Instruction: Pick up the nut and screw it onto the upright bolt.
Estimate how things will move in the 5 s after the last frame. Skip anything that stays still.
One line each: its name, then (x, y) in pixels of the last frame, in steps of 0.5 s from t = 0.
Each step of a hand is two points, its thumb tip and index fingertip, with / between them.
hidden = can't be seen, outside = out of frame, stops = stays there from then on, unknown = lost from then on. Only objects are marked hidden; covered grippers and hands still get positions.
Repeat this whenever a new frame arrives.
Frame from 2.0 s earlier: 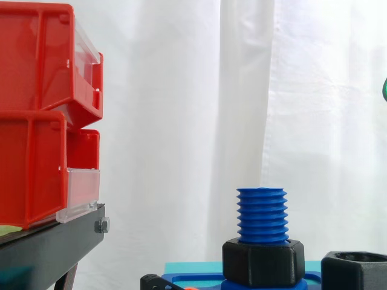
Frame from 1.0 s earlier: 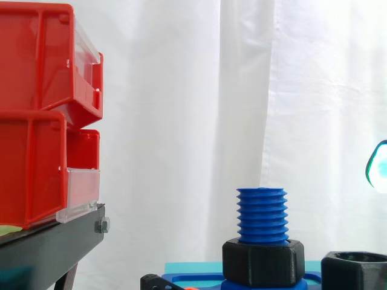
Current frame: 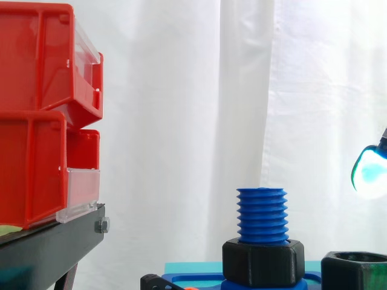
robot hand with glowing fingertips: (386, 228)/(367, 195) (386, 230)/(344, 201) (386, 237)/(340, 215) (386, 241)/(341, 219) (386, 243)/(342, 220) (386, 244)/(344, 221) (386, 253)/(341, 229) (386, 261)/(338, 237) (386, 265)/(338, 242) (386, 269)/(338, 247) (386, 272)/(340, 252)

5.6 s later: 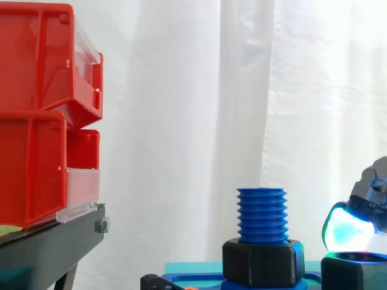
black hex nut: (361, 273) (359, 266) (357, 259) (354, 251) (370, 196) (346, 128) (269, 138) (257, 152) (260, 168) (262, 173) (260, 173)
robot hand with glowing fingertips: (386, 275)/(342, 259) (385, 266)/(343, 255) (382, 257)/(344, 251) (380, 248)/(345, 248) (385, 189)/(358, 200) (361, 113)/(335, 135) (283, 131)/(263, 141) (272, 145)/(249, 153) (278, 162)/(251, 166) (281, 168)/(252, 171) (278, 166)/(250, 170)

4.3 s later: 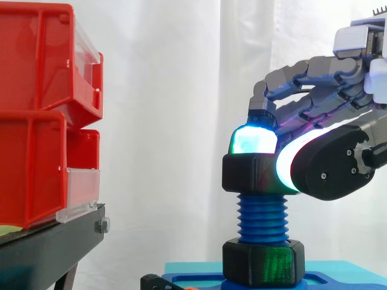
black hex nut: (262, 173) (261, 173) (259, 172) (260, 173) (261, 178) (261, 179) (261, 181) (263, 186) (265, 192) (266, 195) (266, 195)
robot hand with glowing fingertips: (282, 169)/(253, 170) (279, 167)/(251, 171) (276, 165)/(248, 170) (276, 165)/(249, 171) (279, 174)/(251, 177) (279, 176)/(251, 179) (277, 181)/(247, 184) (269, 205)/(233, 203) (261, 230)/(218, 222) (257, 241)/(201, 227) (262, 235)/(201, 224)

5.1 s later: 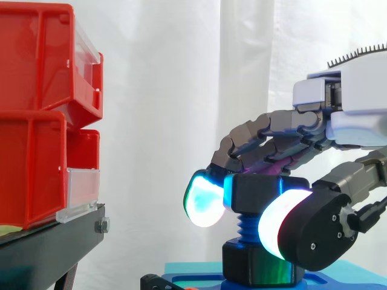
robot hand with glowing fingertips: (264, 234)/(202, 224) (266, 198)/(204, 199) (256, 165)/(202, 187) (242, 114)/(204, 176) (243, 104)/(207, 176) (244, 111)/(211, 182) (246, 118)/(216, 187) (246, 115)/(225, 188) (245, 109)/(235, 188) (245, 104)/(245, 188) (256, 81)/(258, 170)

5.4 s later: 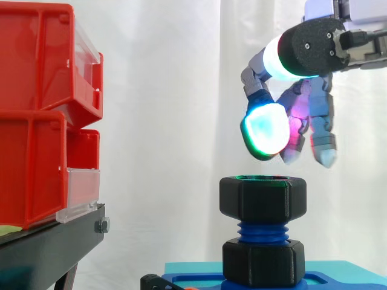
robot hand with glowing fingertips: (267, 59)/(270, 152) (253, 18)/(205, 118) (258, 3)/(180, 108) (282, 6)/(191, 140) (288, 26)/(198, 154) (294, 46)/(205, 169) (301, 65)/(212, 183) (294, 74)/(212, 182) (292, 108)/(224, 191) (291, 131)/(258, 198) (283, 100)/(225, 177)

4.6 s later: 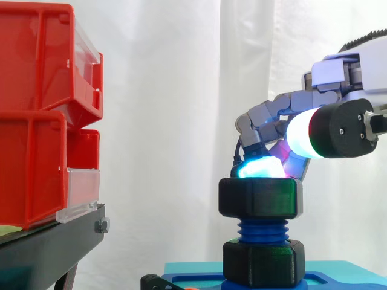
robot hand with glowing fingertips: (290, 135)/(266, 199) (281, 91)/(215, 172) (280, 67)/(188, 166) (279, 43)/(162, 161) (281, 84)/(174, 187) (283, 125)/(185, 214) (283, 149)/(196, 229) (280, 147)/(204, 227) (277, 146)/(213, 225) (269, 121)/(202, 198) (267, 92)/(199, 178)

